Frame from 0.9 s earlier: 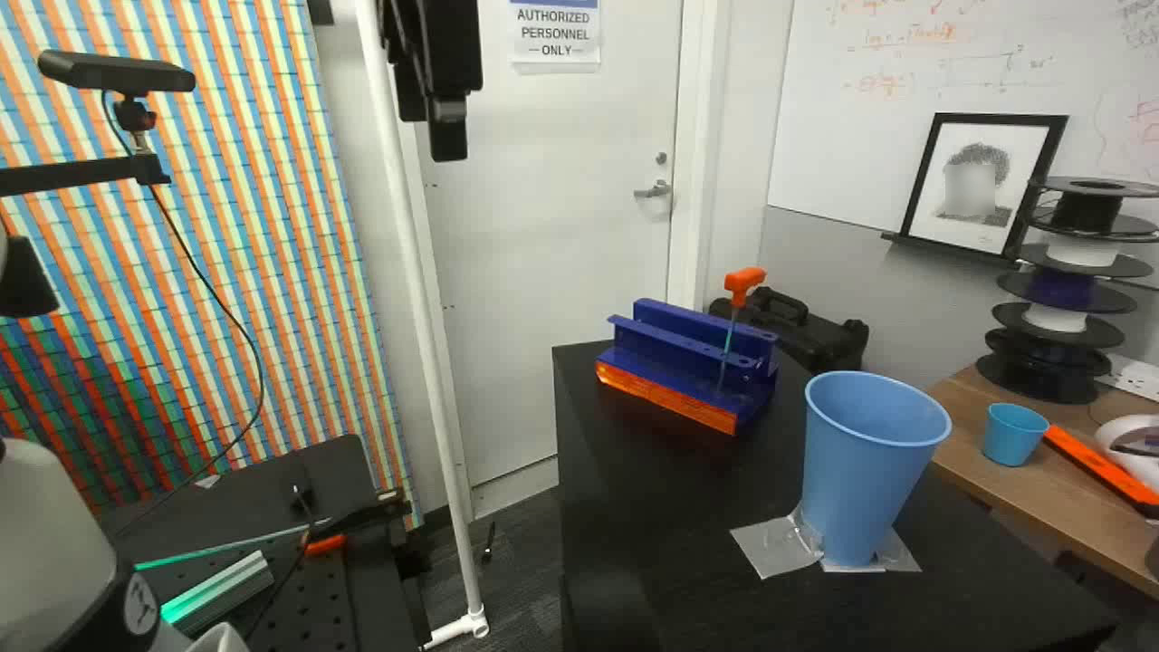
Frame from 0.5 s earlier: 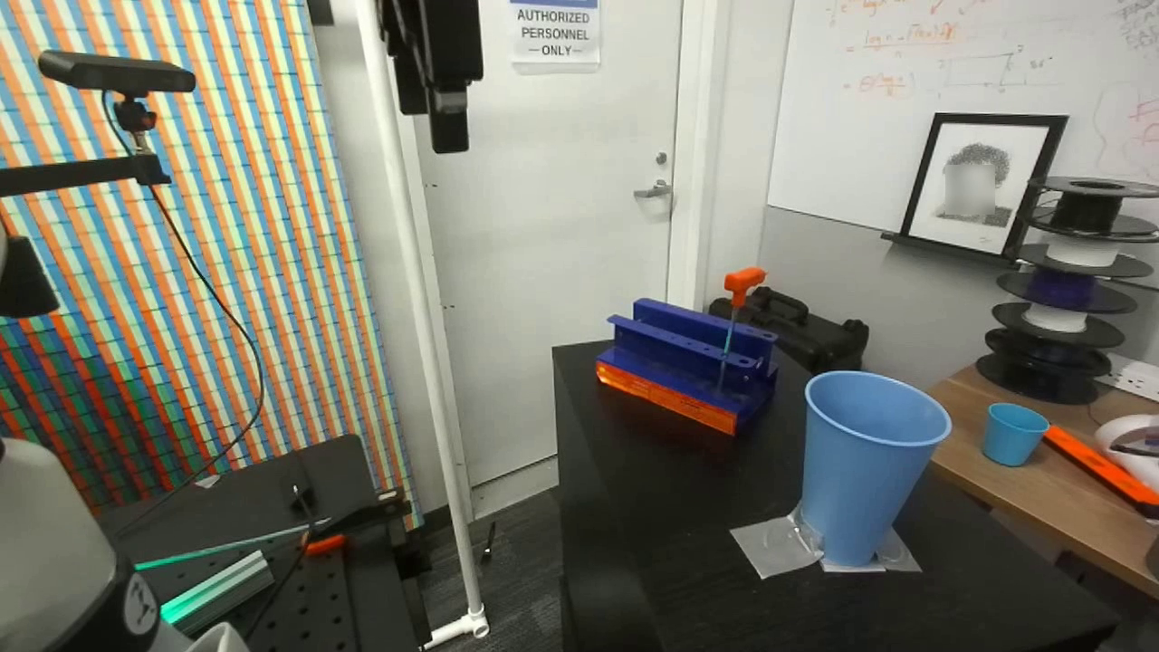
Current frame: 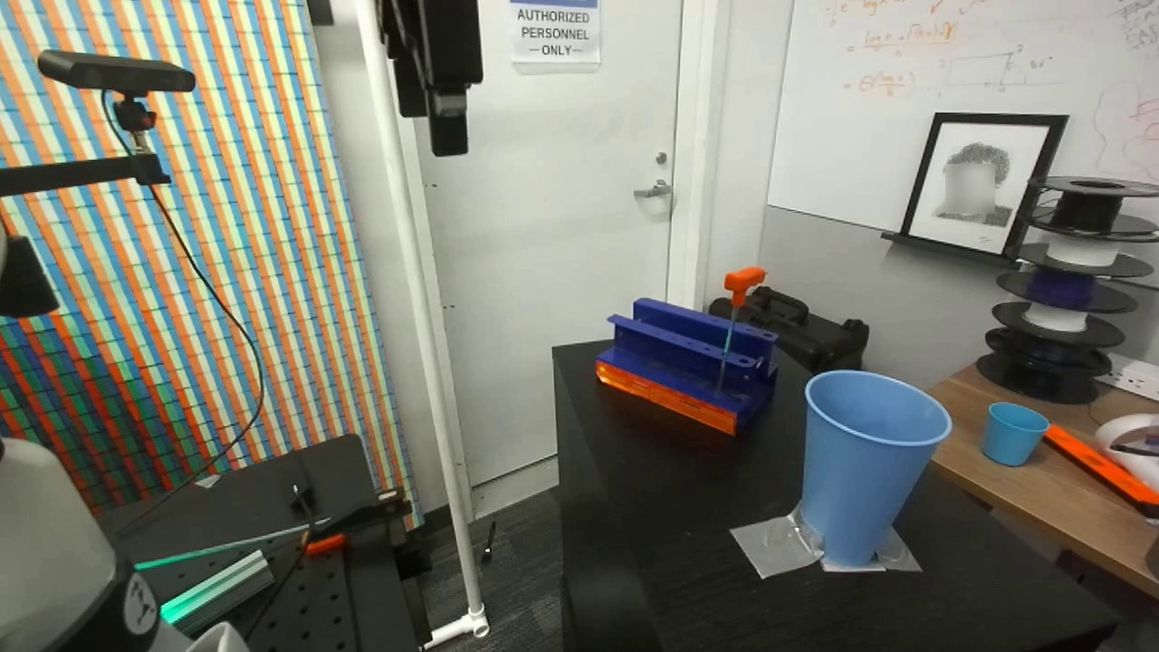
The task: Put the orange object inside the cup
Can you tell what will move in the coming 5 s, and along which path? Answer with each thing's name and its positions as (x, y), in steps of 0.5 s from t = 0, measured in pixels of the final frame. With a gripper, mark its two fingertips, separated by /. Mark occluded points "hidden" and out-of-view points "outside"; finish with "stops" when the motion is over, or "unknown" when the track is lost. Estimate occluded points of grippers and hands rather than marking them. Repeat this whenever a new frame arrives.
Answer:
orange T-handle hex key: (737, 310) (737, 310) (737, 310) (737, 310) (739, 304) (750, 258) (762, 213) (814, 170) (885, 213) (897, 362) (895, 406)
black two-finger gripper: (413, 116)/(451, 154) (536, 123)/(608, 151) (659, 145)/(761, 163) (706, 230)/(790, 258) (721, 263)/(786, 289) (738, 223)/(788, 243) (755, 184)/(790, 197) (809, 142)/(843, 151) (881, 180)/(923, 190) (875, 302)/(926, 326) (820, 297)/(904, 339)

